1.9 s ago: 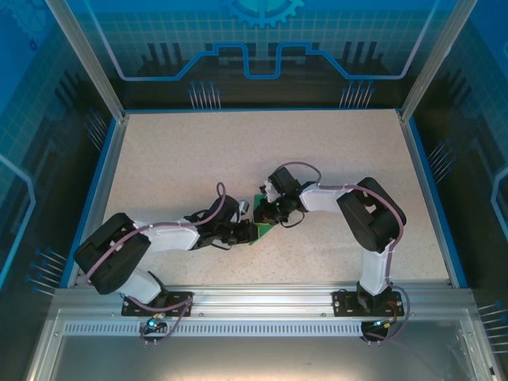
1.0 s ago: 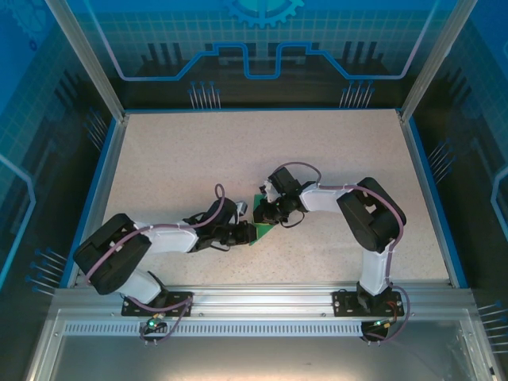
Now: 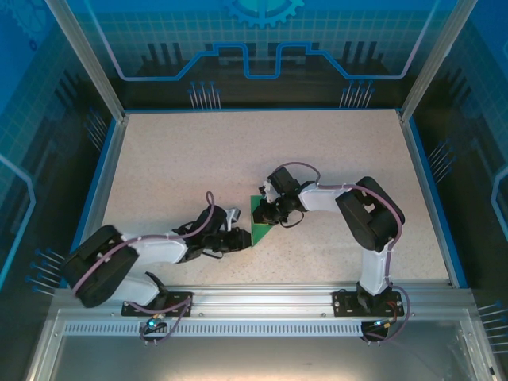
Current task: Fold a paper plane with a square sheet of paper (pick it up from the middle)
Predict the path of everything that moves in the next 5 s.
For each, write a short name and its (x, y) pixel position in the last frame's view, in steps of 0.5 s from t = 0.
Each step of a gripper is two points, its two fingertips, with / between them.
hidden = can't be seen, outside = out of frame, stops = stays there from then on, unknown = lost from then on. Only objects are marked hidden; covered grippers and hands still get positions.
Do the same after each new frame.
robot's left gripper: (248, 242)/(252, 241) (244, 236)/(251, 235) (250, 236)/(256, 235) (255, 236)/(256, 235) (252, 237)/(253, 237) (251, 237)/(251, 237) (250, 237)/(251, 237) (245, 238)/(250, 236) (252, 228)/(256, 226) (252, 236)/(255, 235) (252, 239)/(254, 238)
robot's right gripper: (254, 222)/(256, 223) (254, 222)/(256, 222) (253, 221)/(257, 221) (253, 221)/(257, 221) (260, 208)/(264, 209) (257, 215)/(260, 216) (253, 216)/(256, 216) (252, 217)/(255, 218) (252, 217)/(254, 218) (252, 217)/(254, 218) (254, 214)/(258, 214)

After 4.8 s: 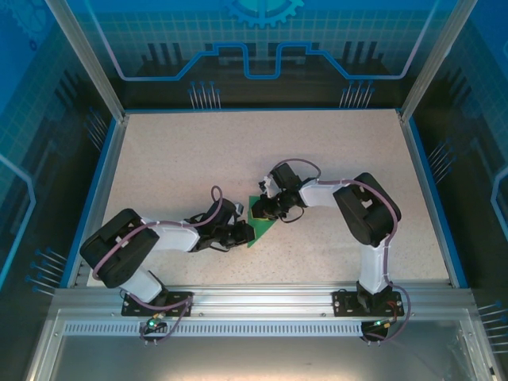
robot's left gripper: (251, 238)/(254, 237) (252, 238)/(253, 238) (253, 238)/(253, 238) (255, 237)/(256, 237) (255, 237)/(256, 237) (256, 237)/(256, 236) (256, 237)/(256, 237) (256, 240)/(257, 239) (256, 245)/(258, 245) (256, 248)/(258, 248) (255, 260)/(257, 260)
robot's right gripper: (252, 217)/(255, 218) (252, 214)/(255, 214) (253, 222)/(255, 223) (261, 205)/(264, 206) (272, 186)/(275, 188) (269, 191)/(273, 192) (259, 212)/(261, 213) stops

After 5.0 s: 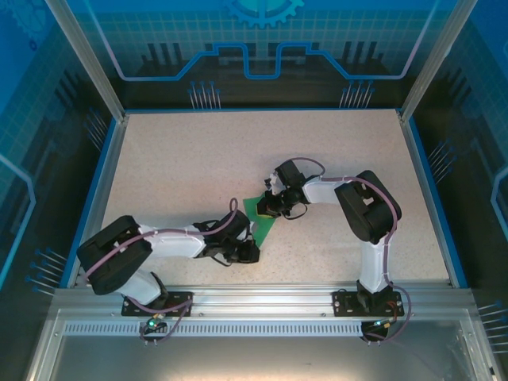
robot's left gripper: (255, 260)/(258, 260) (239, 238)/(244, 237) (259, 232)/(263, 232) (261, 240)/(263, 239) (262, 240)/(264, 240) (263, 248)/(265, 248) (260, 257)/(263, 257) (252, 228)/(255, 227) (257, 238)/(260, 237) (257, 241)/(259, 241) (261, 241)/(261, 241)
robot's right gripper: (258, 214)/(259, 215) (260, 211)/(261, 212) (259, 209)/(261, 210) (260, 212)/(262, 213) (256, 214)/(258, 215) (256, 214)/(258, 215) (256, 214)/(258, 215) (256, 213)/(257, 214) (255, 213)/(257, 213) (260, 204)/(262, 205) (254, 206)/(255, 206)

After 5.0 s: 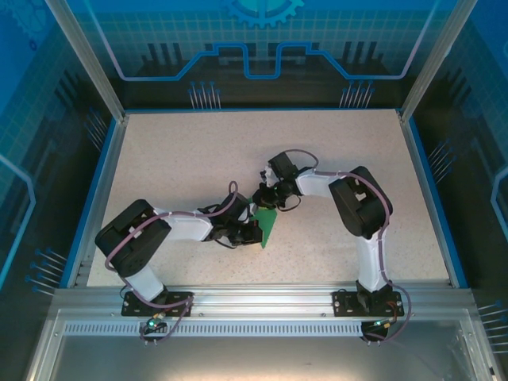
robot's left gripper: (261, 241)/(261, 241) (261, 241)/(262, 241) (250, 238)/(256, 238) (255, 223)/(259, 223) (253, 225)/(255, 225) stops
robot's right gripper: (254, 206)/(255, 206) (259, 188)/(261, 189) (274, 189)/(280, 191) (273, 216)/(282, 219) (271, 218)/(281, 221) (270, 218)/(280, 221) (267, 217)/(276, 221) (263, 215)/(272, 219) (260, 222)/(269, 226) (258, 218)/(264, 221) (257, 219)/(260, 220)

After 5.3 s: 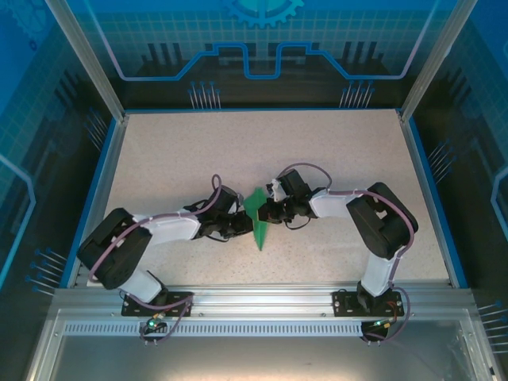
green folded paper: (257, 214) (289, 216) (273, 231) (265, 232) (263, 230) (263, 230) (265, 231) (265, 231) (265, 231) (266, 230) (271, 226)
robot's left gripper: (249, 229)/(252, 228) (229, 218)/(235, 216) (209, 219)/(217, 216) (213, 223)/(222, 220) (229, 239)/(239, 236) (238, 241)/(248, 239) (241, 243)/(254, 240) (248, 242)/(261, 237) (251, 239)/(261, 235) (256, 236)/(263, 233) (266, 228)/(266, 227)
robot's right gripper: (258, 219)/(259, 219) (287, 202)/(289, 201) (266, 233)/(273, 228) (261, 226)/(275, 222) (269, 235)/(271, 234) (271, 235)/(273, 235) (275, 237)/(276, 237) (275, 237)/(276, 237) (275, 237)/(277, 237) (275, 236)/(277, 237) (280, 228)/(286, 228)

